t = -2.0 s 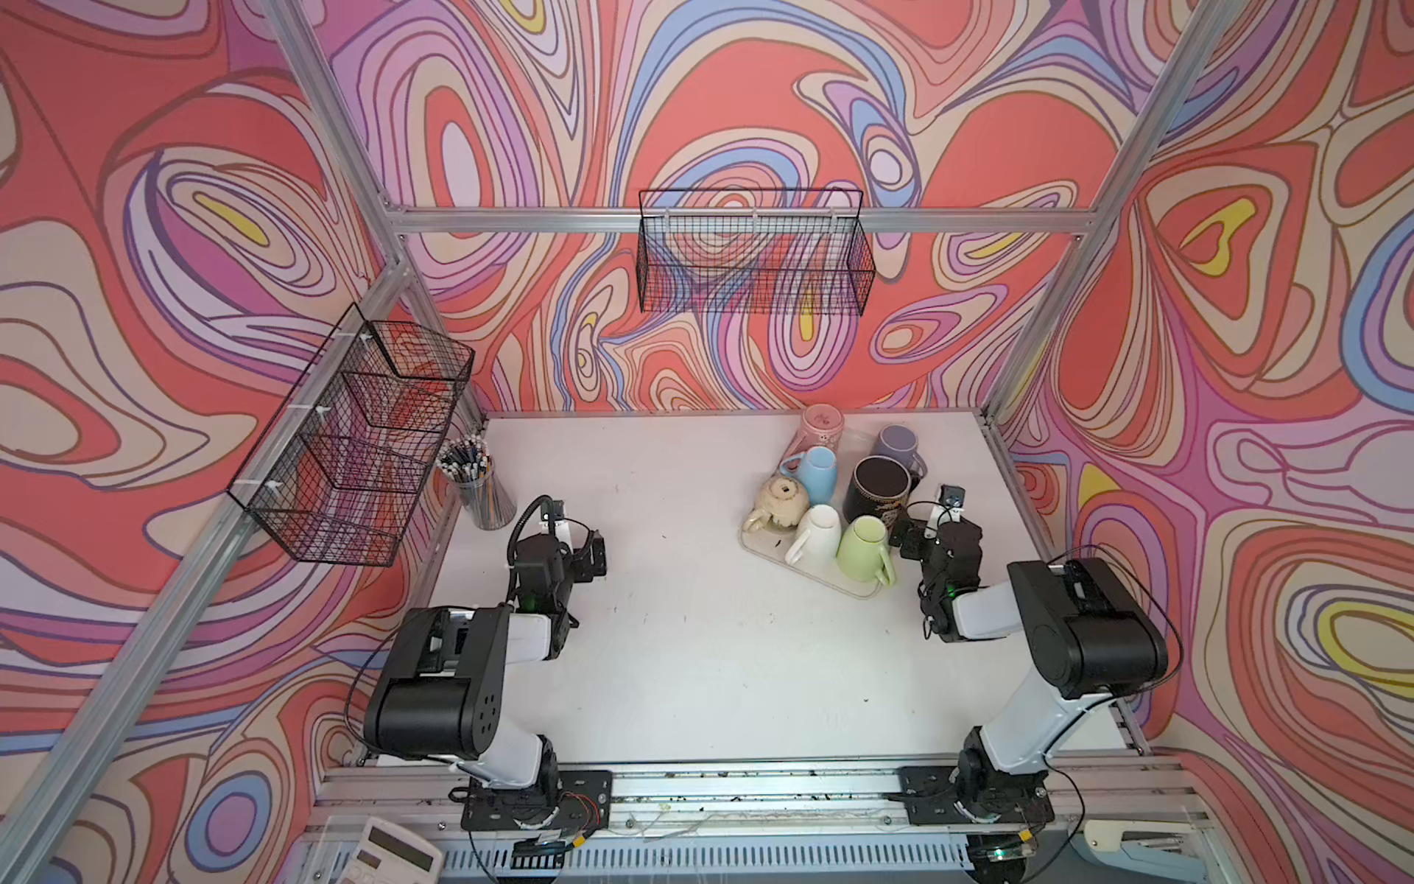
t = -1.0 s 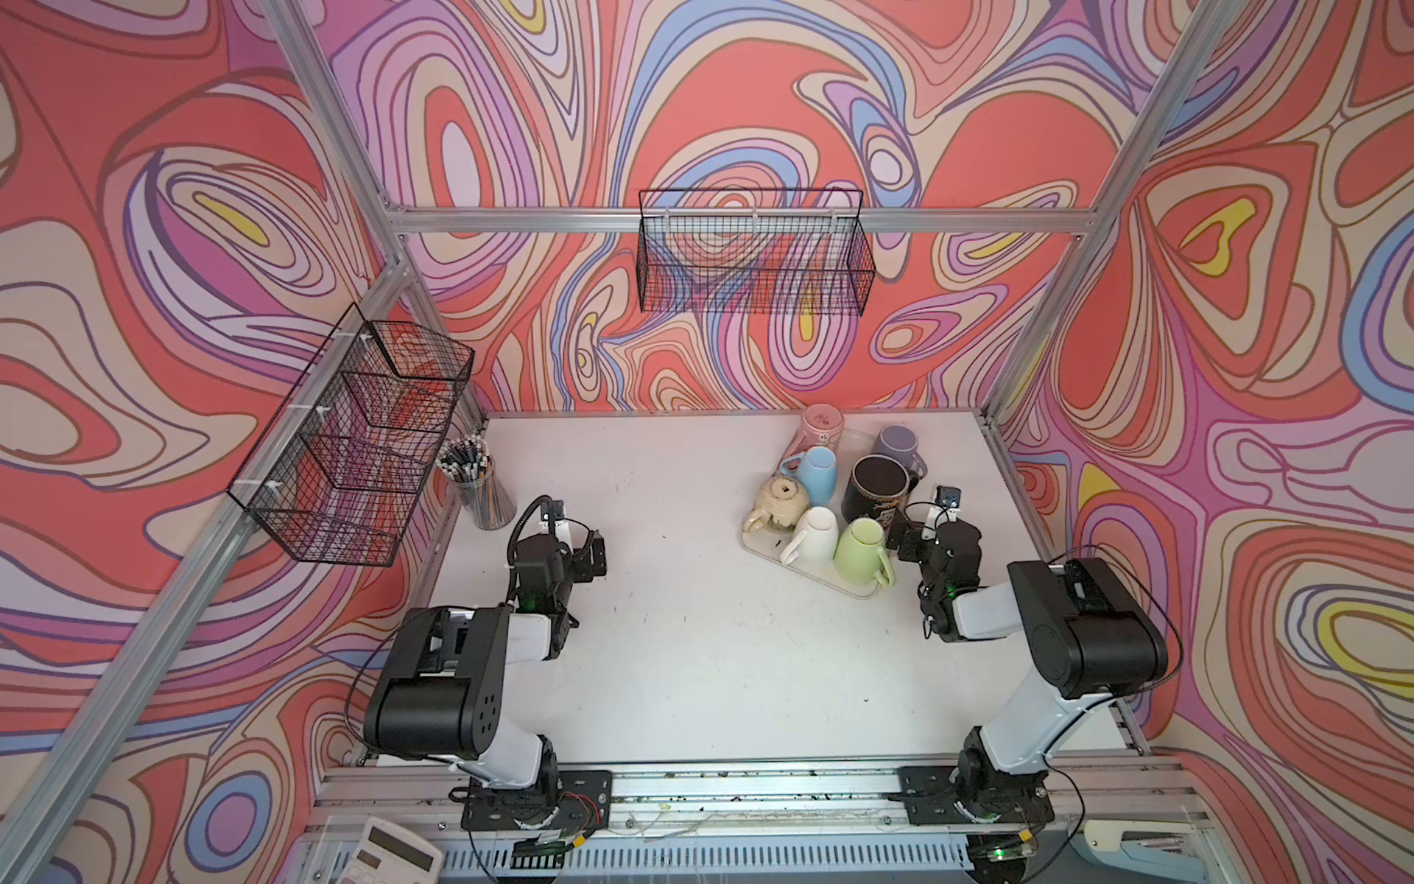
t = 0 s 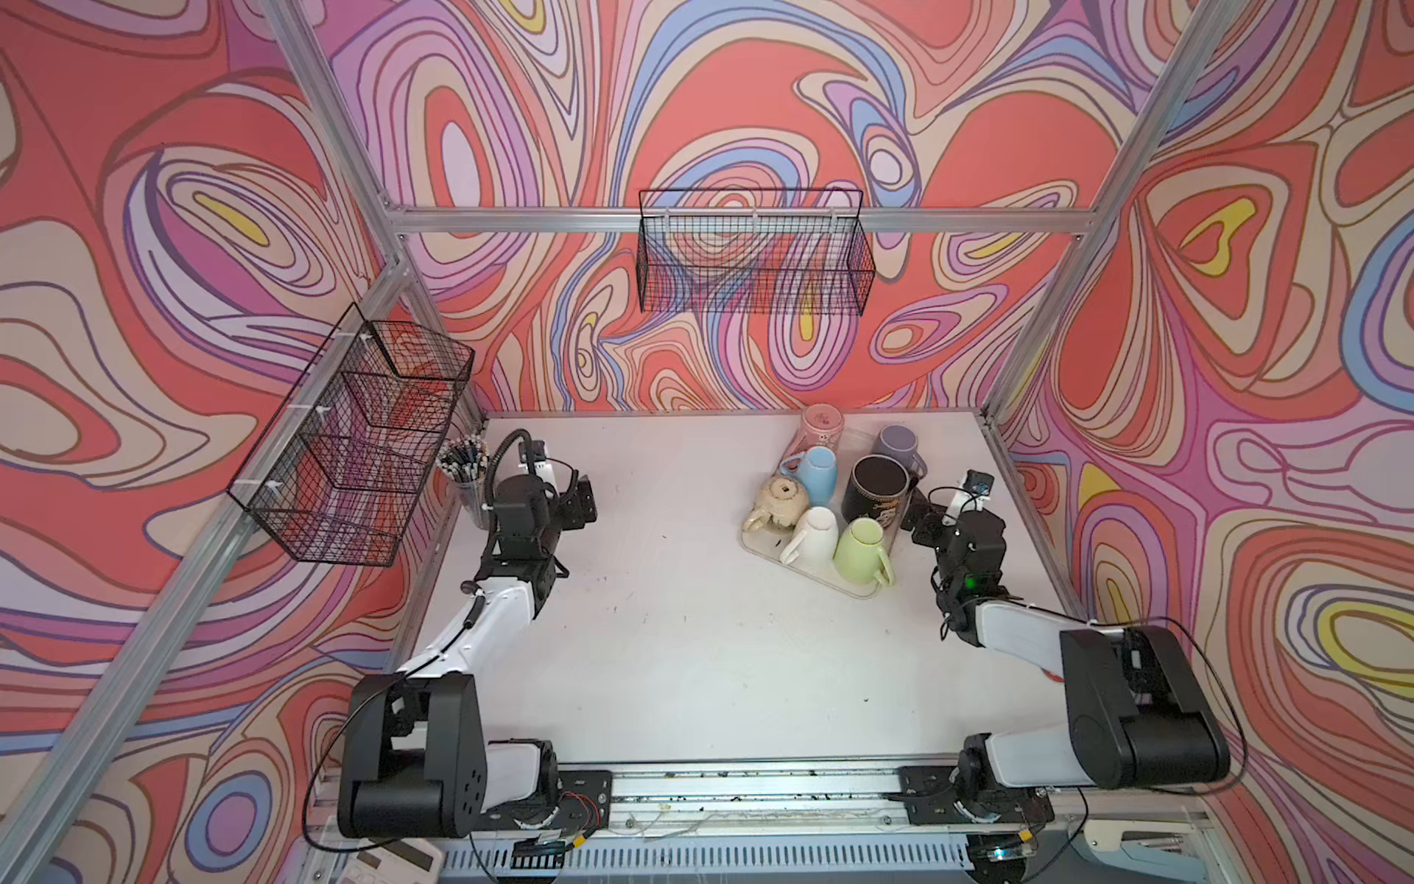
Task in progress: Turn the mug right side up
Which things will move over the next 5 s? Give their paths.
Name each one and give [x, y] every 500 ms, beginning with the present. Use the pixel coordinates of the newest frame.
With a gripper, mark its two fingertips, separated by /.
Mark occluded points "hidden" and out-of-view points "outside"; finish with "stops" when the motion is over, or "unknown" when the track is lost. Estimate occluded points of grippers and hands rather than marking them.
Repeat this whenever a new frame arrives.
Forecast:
black skull-patterned mug: [877, 491] [877, 491] [877, 491] [877, 491] [877, 491] [877, 491] [875, 489] [871, 487] [868, 487] [855, 493] [842, 498]
beige tray: [833, 511] [833, 511] [833, 511] [833, 511] [833, 511] [833, 511] [833, 511] [833, 511] [831, 512] [820, 519] [809, 527]
pink mug: [820, 431] [820, 431] [820, 431] [820, 431] [820, 431] [820, 431] [820, 431] [820, 431] [816, 432] [800, 440] [783, 447]
purple mug: [897, 451] [897, 451] [897, 451] [897, 451] [897, 451] [897, 451] [897, 451] [897, 451] [894, 451] [878, 453] [863, 455]
light blue mug: [815, 473] [815, 473] [815, 473] [815, 473] [815, 473] [817, 473] [817, 473] [817, 473] [815, 474] [801, 482] [787, 489]
round beige mug: [780, 502] [780, 502] [780, 502] [780, 502] [780, 502] [786, 502] [787, 503] [787, 504] [785, 506] [774, 516] [764, 526]
white mug: [815, 535] [815, 535] [815, 535] [815, 535] [815, 535] [815, 539] [815, 539] [815, 539] [814, 541] [808, 551] [801, 562]
robot's left gripper: [537, 485]/[588, 481] [612, 492]/[649, 489] [668, 477]/[689, 475] [726, 467]/[743, 468] [748, 486]/[760, 487] [754, 497]/[766, 499] [756, 505]/[763, 507] [759, 507]/[760, 507] [758, 508]/[759, 508] [752, 515]/[753, 515] [737, 532]/[739, 532]
robot's right gripper: [915, 492]/[965, 504] [905, 480]/[944, 495] [924, 520]/[941, 537] [911, 525]/[920, 539] [906, 520]/[913, 533] [903, 520]/[910, 532] [899, 516]/[906, 529] [892, 513]/[898, 523] [893, 515]/[897, 521] [889, 516]/[890, 516] [876, 522]/[876, 523]

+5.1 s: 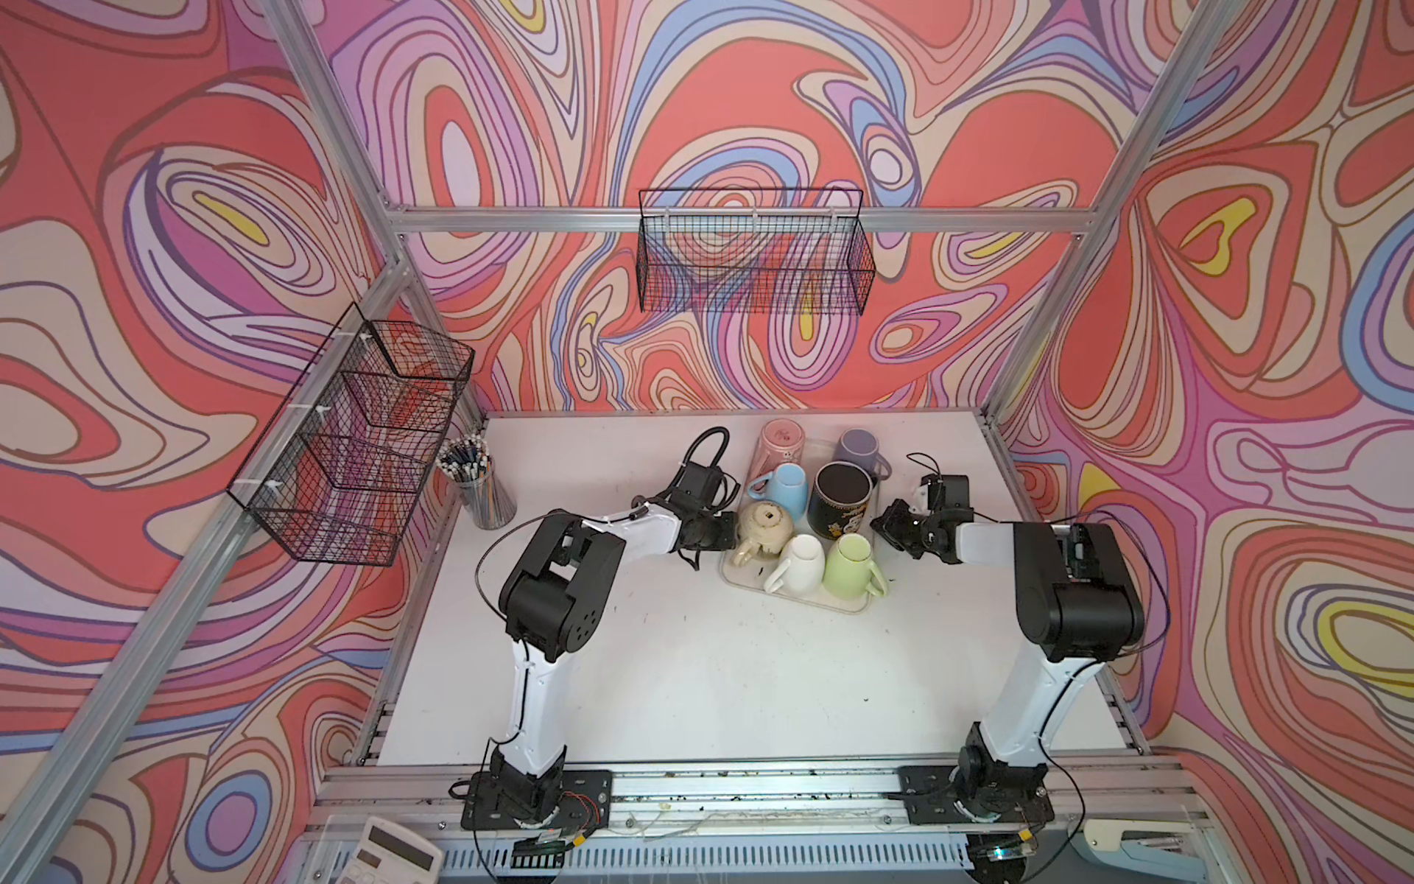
black skull-patterned mug: [840, 499] [815, 517] [793, 541] [790, 551] [787, 562] [787, 569] stops
beige tray: [806, 528] [784, 546] [762, 568] [759, 578] [756, 588] [756, 596] stops
pink mug: [780, 449] [747, 466] [720, 493] [716, 502] [712, 511] [711, 518] stops
purple mug: [859, 455] [828, 466] [804, 486] [800, 495] [796, 504] [796, 511] stops
light blue mug: [784, 491] [758, 511] [734, 539] [730, 549] [725, 559] [725, 568] stops
round beige mug: [762, 528] [742, 555] [720, 588] [715, 600] [710, 612] [709, 622] [709, 631] stops
white mug: [800, 564] [782, 588] [764, 621] [760, 634] [756, 647] [756, 657] [757, 666] stops
light green mug: [851, 566] [835, 586] [820, 614] [816, 626] [812, 638] [812, 648] [814, 657] stops
robot's left gripper: [733, 537]/[734, 537] [710, 568]/[711, 568] [687, 601]/[689, 601] [678, 618]/[679, 618] [675, 627]/[677, 626] [675, 636]/[677, 635] [676, 643]/[677, 642] [665, 631]/[677, 630] [651, 606]/[683, 607] [635, 599]/[675, 604] [620, 580]/[677, 593]
robot's right gripper: [872, 525]/[872, 526] [849, 538]/[850, 538] [830, 560]/[830, 560] [824, 573]/[825, 573] [824, 582]/[824, 582] [826, 590]/[827, 590] [829, 594]/[829, 594] [835, 576]/[841, 579] [850, 575]/[860, 577] [854, 568]/[868, 570] [836, 538]/[852, 539]

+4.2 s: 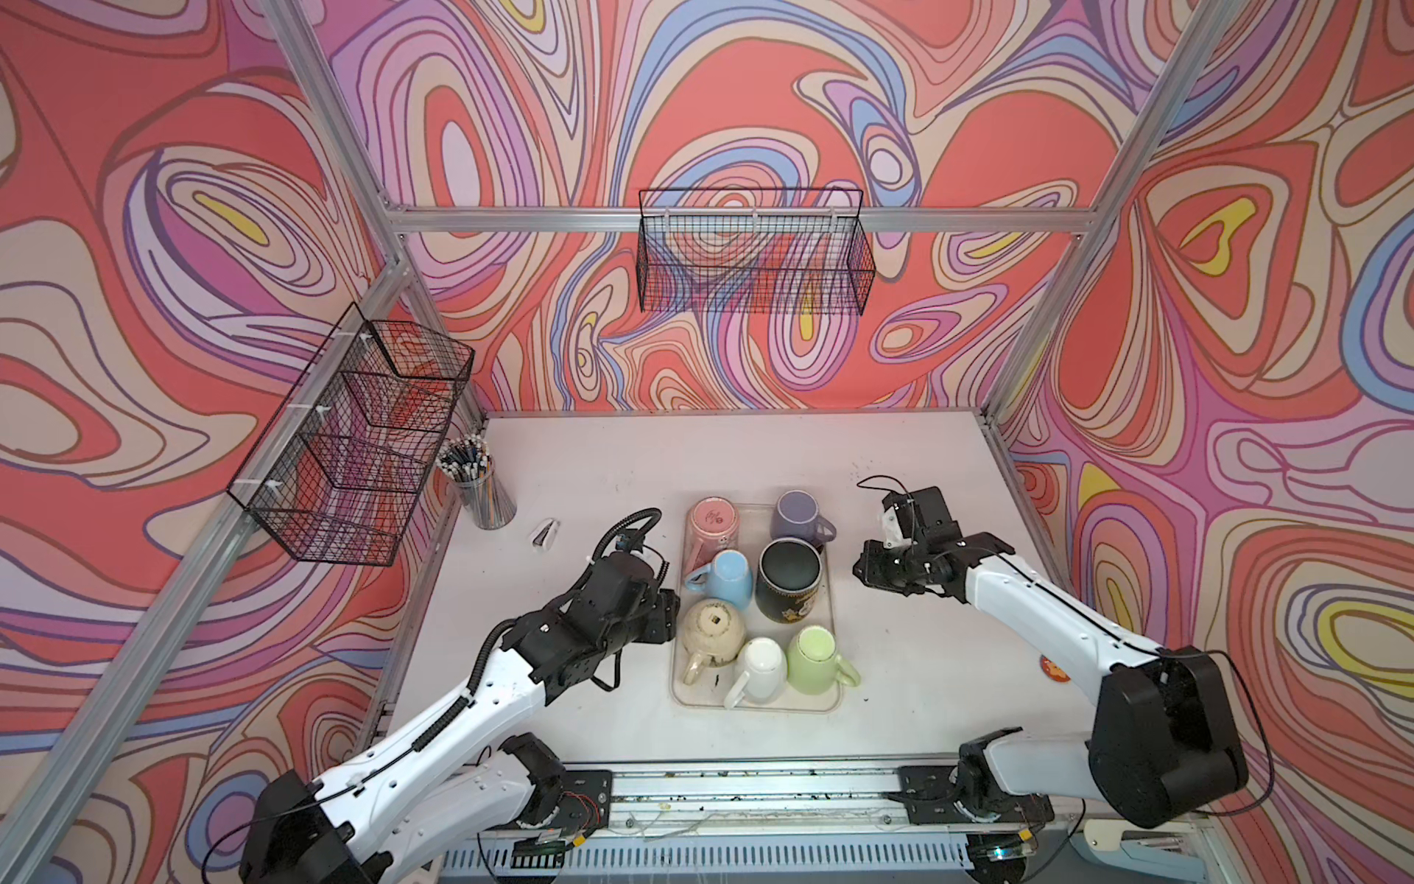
robot's left gripper: [642, 601]/[679, 603] [627, 590]/[679, 599] stops
robot's right gripper: [855, 571]/[866, 573] [846, 559]/[860, 561] [829, 544]/[845, 544] [829, 547]/[845, 547] [811, 527]/[827, 526] [802, 535]/[821, 533] [817, 551]/[836, 549] [824, 575]/[841, 572] [831, 582]/[850, 578] [834, 591]/[857, 582] [818, 609]/[842, 596]

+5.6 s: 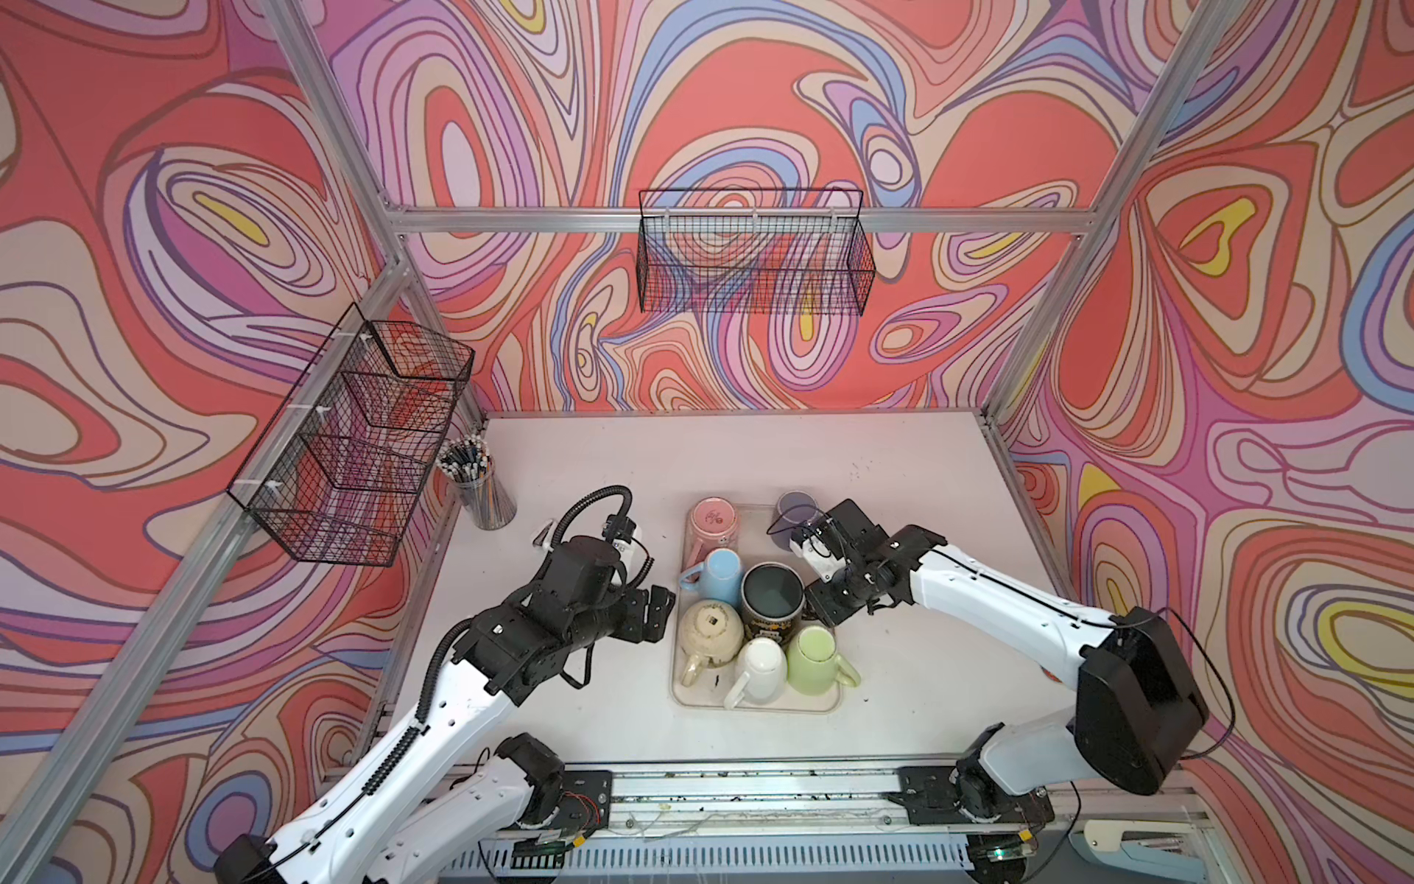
black skull-patterned mug: [771, 599] [771, 599] [771, 599] [771, 599] [771, 599] [771, 594] [778, 590] [784, 571] [780, 563] stops
robot's right gripper: [811, 611]/[832, 596] [805, 613]/[822, 589] [814, 603]/[825, 579] [813, 602]/[821, 583] [807, 607]/[813, 588] [807, 608]/[809, 600] [813, 606]/[815, 601] [814, 593]/[818, 589] [803, 582]/[811, 575] stops

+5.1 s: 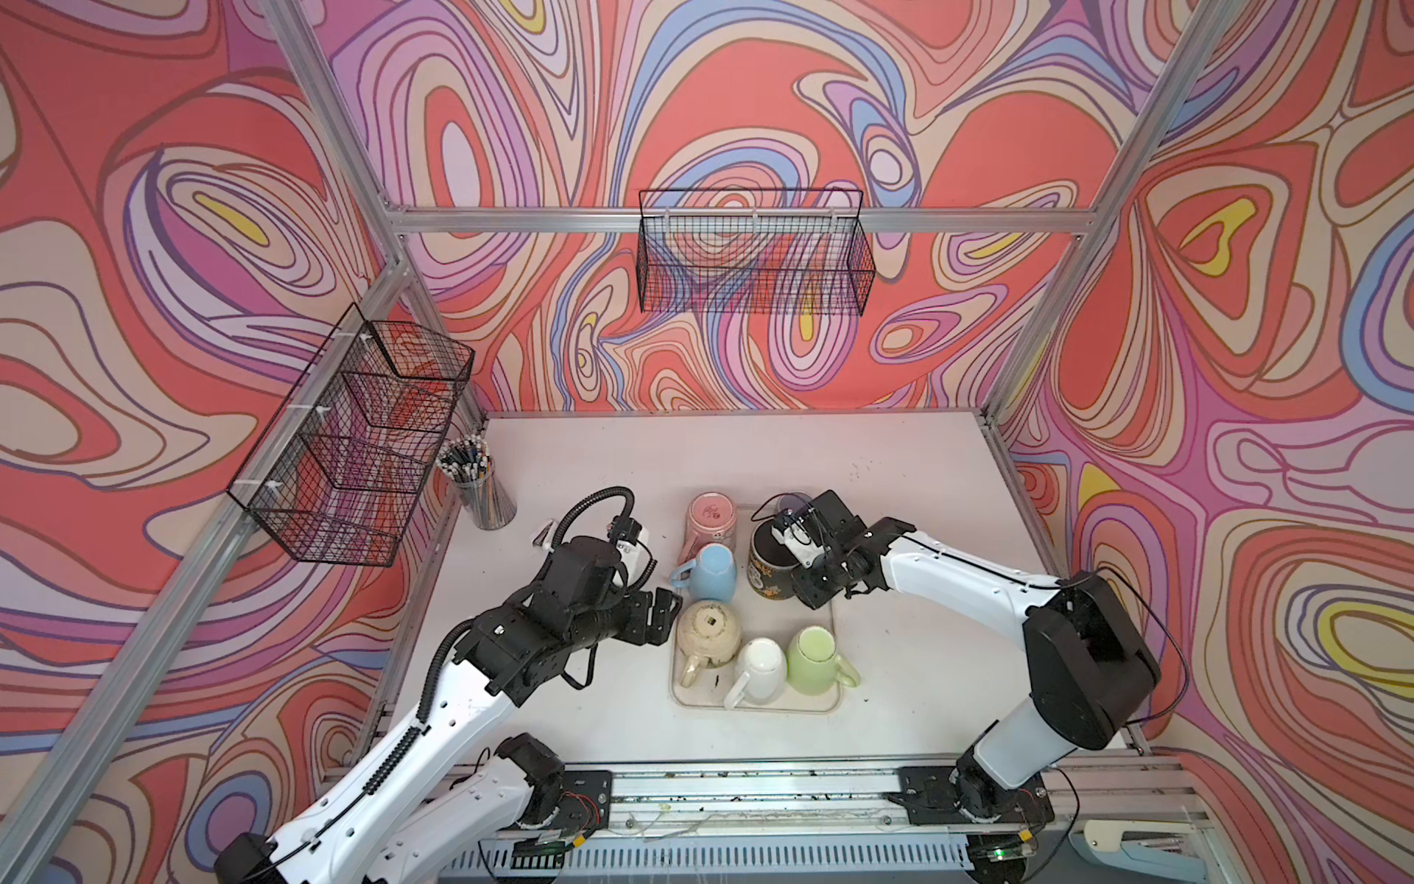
black skull-patterned mug: [775, 561] [775, 560] [777, 561] [781, 546] [784, 527] [782, 501] [772, 466] [765, 439] [770, 438] [763, 443] [759, 448]
robot's left gripper: [632, 590]/[680, 602] [631, 589]/[680, 602] [624, 587]/[681, 601] [615, 583]/[673, 594] [624, 583]/[679, 594] [678, 570]/[721, 583] [715, 550]/[745, 569] [740, 524]/[759, 540] [746, 503]/[761, 521] [756, 495]/[764, 507] [759, 496]/[764, 504]
robot's right gripper: [799, 588]/[807, 581] [799, 585]/[804, 581] [801, 587]/[806, 583] [801, 583]/[806, 579] [803, 566]/[809, 563] [800, 539]/[805, 535] [777, 507]/[782, 504] [776, 483]/[779, 481] [779, 484]/[781, 481] [771, 491]/[772, 489] [768, 498]/[768, 495]

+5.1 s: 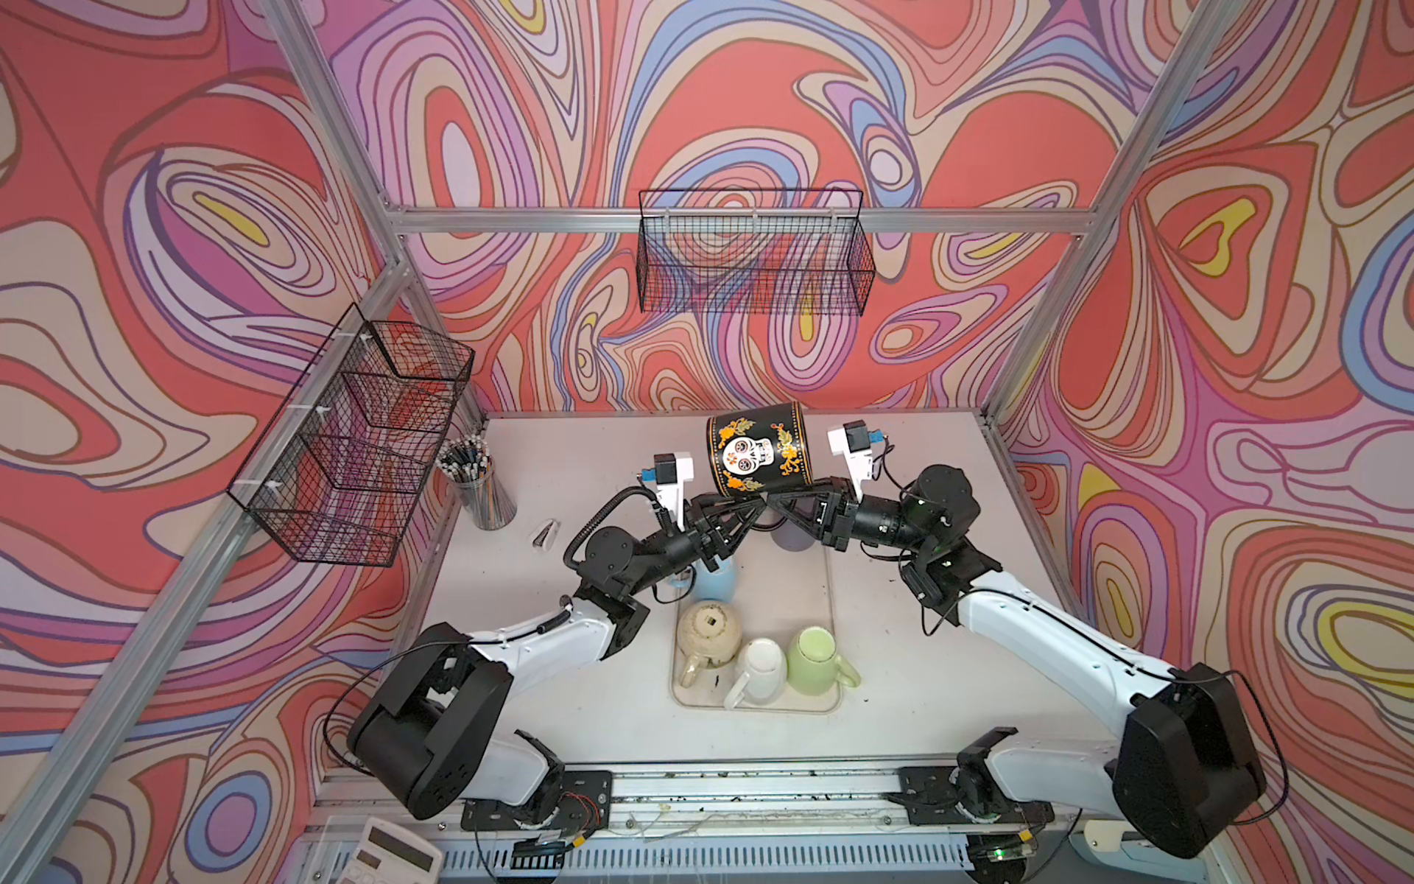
black skull-patterned mug: [758, 449] [763, 455] [752, 465] [710, 482] [674, 490] [651, 481] [622, 480] [610, 480] [600, 474] stops
robot's left gripper: [759, 497]/[764, 504] [762, 503]/[764, 508] [751, 513]/[754, 518] [704, 528]/[708, 530] [672, 529]/[679, 529] [648, 513]/[657, 512] [609, 517]/[619, 517] [604, 507]/[613, 507] [597, 500]/[606, 499] [596, 495]/[604, 494] [593, 486]/[601, 485]
robot's right gripper: [768, 497]/[768, 495] [769, 499]/[769, 495] [765, 508]/[766, 503] [766, 515]/[769, 507] [767, 519]/[771, 510] [770, 520]/[773, 512] [769, 530]/[774, 523] [769, 541]/[773, 536] stops

